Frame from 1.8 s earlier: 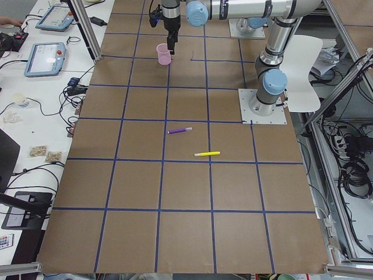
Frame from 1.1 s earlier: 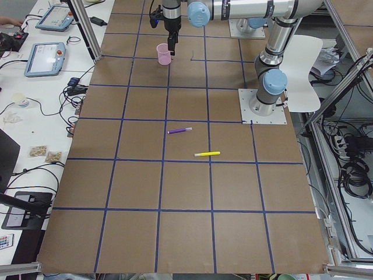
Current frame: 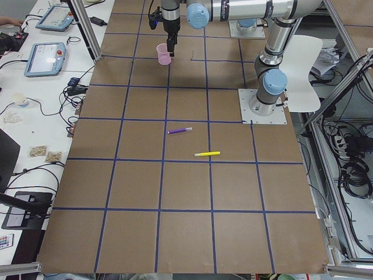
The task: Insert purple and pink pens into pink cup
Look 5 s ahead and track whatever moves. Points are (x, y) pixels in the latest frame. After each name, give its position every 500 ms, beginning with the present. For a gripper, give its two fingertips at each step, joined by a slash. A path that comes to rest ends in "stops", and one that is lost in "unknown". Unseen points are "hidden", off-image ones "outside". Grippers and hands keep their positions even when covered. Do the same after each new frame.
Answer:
robot's left gripper: (172, 57)/(175, 46) (170, 68)/(171, 56) (168, 70)/(169, 58) (168, 81)/(169, 68) (170, 102)/(169, 88) (171, 115)/(169, 101) (166, 126)/(164, 112) (166, 130)/(163, 117) (169, 134)/(165, 121) (170, 136)/(167, 125) (171, 136)/(168, 127)
robot's right gripper: outside outside outside (190, 3)/(180, 2) (191, 5)/(181, 4) (192, 7)/(182, 6) (189, 8)/(184, 8) (187, 7)/(185, 7) outside (170, 2)/(167, 1) (164, 15)/(161, 15)

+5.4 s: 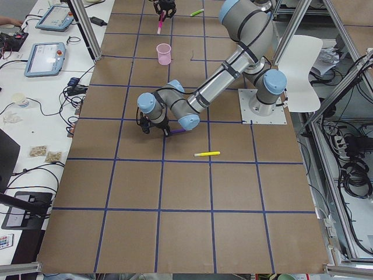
purple pen: (180, 131) (175, 122) (171, 114) (167, 102) (163, 90) (159, 74) (158, 53) (158, 51) (159, 48) (160, 48) (162, 51)
pink pen: (160, 24) (161, 35) (162, 45) (163, 49) (164, 50) stops
robot's left gripper: (171, 135)/(168, 128) (170, 133)/(169, 130) (162, 121)/(161, 118) (156, 105)/(155, 103) (152, 96)/(152, 93) (147, 72)/(146, 70) (149, 50)/(148, 48) (152, 46)/(151, 44) (148, 44)/(148, 42) (151, 47)/(150, 45) (155, 46)/(154, 44)
robot's right gripper: (163, 22)/(160, 21) (163, 32)/(160, 31) (165, 39)/(162, 39) (167, 41)/(161, 40) (166, 28)/(153, 24) (164, 6)/(151, 1) outside outside outside outside outside

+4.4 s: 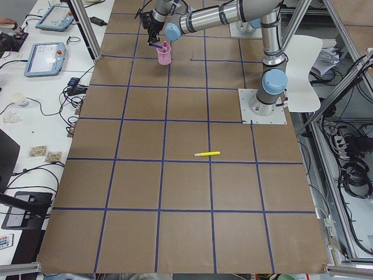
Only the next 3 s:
purple pen: (159, 47) (161, 51) (163, 54) stops
robot's left gripper: (150, 46)/(149, 44) (154, 46)/(153, 44) (155, 45)/(154, 42) (156, 46)/(152, 36) (154, 52)/(151, 40) (157, 58)/(158, 46) (170, 59)/(172, 47)

